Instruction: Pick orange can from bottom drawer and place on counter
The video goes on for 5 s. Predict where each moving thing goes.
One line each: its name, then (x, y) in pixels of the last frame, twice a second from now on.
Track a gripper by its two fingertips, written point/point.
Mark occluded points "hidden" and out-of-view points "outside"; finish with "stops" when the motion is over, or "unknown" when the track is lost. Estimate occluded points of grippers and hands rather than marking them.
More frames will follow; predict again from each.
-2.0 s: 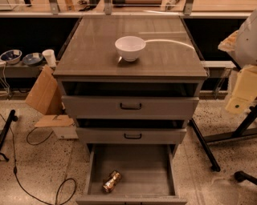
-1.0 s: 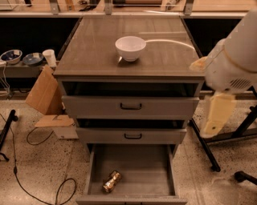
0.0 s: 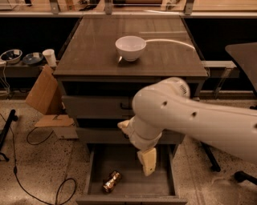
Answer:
robot gripper: (118, 125)/(148, 175) (100, 142)/(132, 182) (82, 159)/(115, 189) (83, 162)/(115, 188) (84, 164)/(115, 187) (86, 166)/(116, 186) (94, 166)/(121, 184) (95, 169)/(121, 185) (95, 170)/(121, 186) (98, 172)/(120, 186) (104, 176)/(117, 185)

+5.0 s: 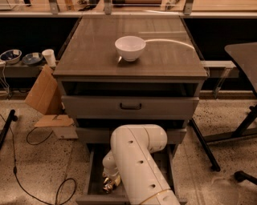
orange can: (111, 182) (114, 181) (117, 180) (120, 178) (123, 176) (126, 173) (126, 167) (126, 168) (126, 168) (127, 150) (127, 127)
robot gripper: (104, 176)/(117, 185) (107, 175)/(120, 184) (110, 174)/(123, 183) (114, 172)/(127, 183) (117, 170)/(131, 182) (120, 167)/(135, 180) (120, 162)/(135, 175) (120, 163)/(135, 177) (119, 162)/(135, 177) (119, 144)/(137, 160) (120, 120)/(138, 137)

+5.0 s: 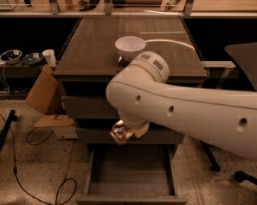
orange can: (127, 127) (117, 109) (100, 96) (93, 77) (91, 58) (95, 45) (93, 36) (90, 39) (84, 44) (83, 49) (85, 50)
robot gripper: (120, 120)/(138, 137) (109, 101)/(129, 120) (92, 86)/(114, 105) (85, 67)/(106, 86) (83, 47)/(103, 67) (85, 36)/(106, 56) (84, 27)/(104, 47) (82, 30)/(100, 49) (77, 36)/(94, 54) (76, 41)/(92, 59) (79, 42)/(93, 59)

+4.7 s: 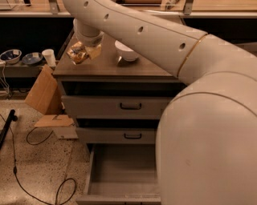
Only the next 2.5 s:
orange can: (84, 49) (86, 50) (87, 51) (88, 51) stops
robot gripper: (78, 41)/(92, 59) (80, 42)/(94, 60) (82, 42)/(95, 60) (84, 43)/(96, 60) stops

